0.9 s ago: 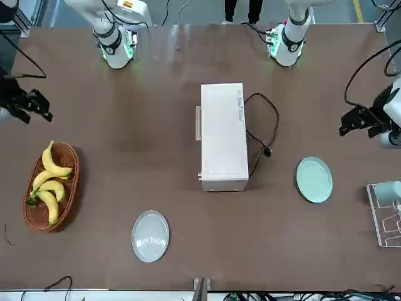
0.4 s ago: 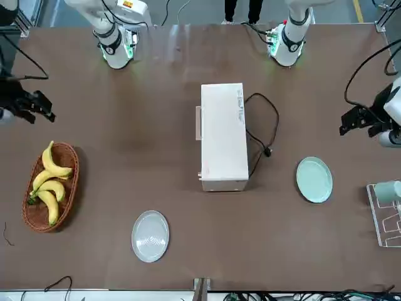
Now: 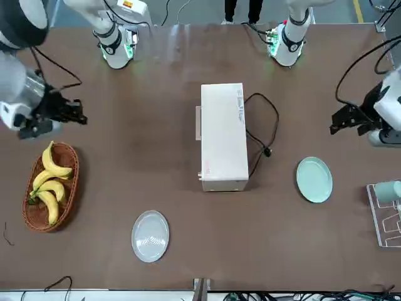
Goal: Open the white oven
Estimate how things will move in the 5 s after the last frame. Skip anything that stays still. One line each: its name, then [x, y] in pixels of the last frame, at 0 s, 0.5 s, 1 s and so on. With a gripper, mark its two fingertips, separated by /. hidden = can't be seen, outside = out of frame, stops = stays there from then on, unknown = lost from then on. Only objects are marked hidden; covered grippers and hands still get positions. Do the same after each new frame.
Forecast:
left gripper: [85, 123]/[80, 104] [146, 131]/[140, 120] [181, 125]/[179, 113] [188, 132]/[186, 120] [194, 130]/[192, 119] [196, 128]/[194, 116] [197, 125]/[195, 114] stops
right gripper: [331, 134]/[360, 135] [296, 135]/[317, 134] [263, 129]/[271, 135] [242, 130]/[250, 138] [235, 135]/[243, 142] [233, 134]/[241, 141] stops

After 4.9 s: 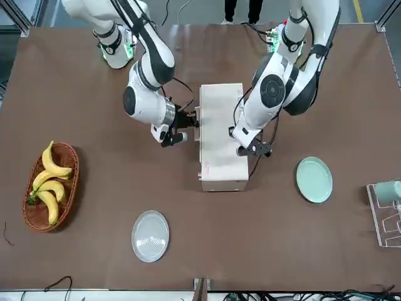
white oven door: [199, 128] [197, 129] [195, 130] [190, 133] [189, 136] [187, 140] stops
left gripper: [199, 125]/[197, 114] [195, 126]/[193, 115] [189, 128]/[187, 117] [182, 131]/[180, 122] [177, 138]/[174, 129] [164, 146]/[161, 139] [143, 151]/[140, 145] [113, 152]/[110, 144] [84, 152]/[81, 143] [60, 138]/[44, 134] [42, 114]/[14, 114]
right gripper: [231, 133]/[239, 140] [231, 133]/[239, 140] [231, 133]/[239, 140] [231, 133]/[239, 140] [231, 133]/[239, 140] [231, 133]/[239, 140] [236, 132]/[246, 139] [263, 128]/[280, 130] [290, 123]/[314, 121] [321, 112]/[348, 109] [340, 98]/[370, 100]

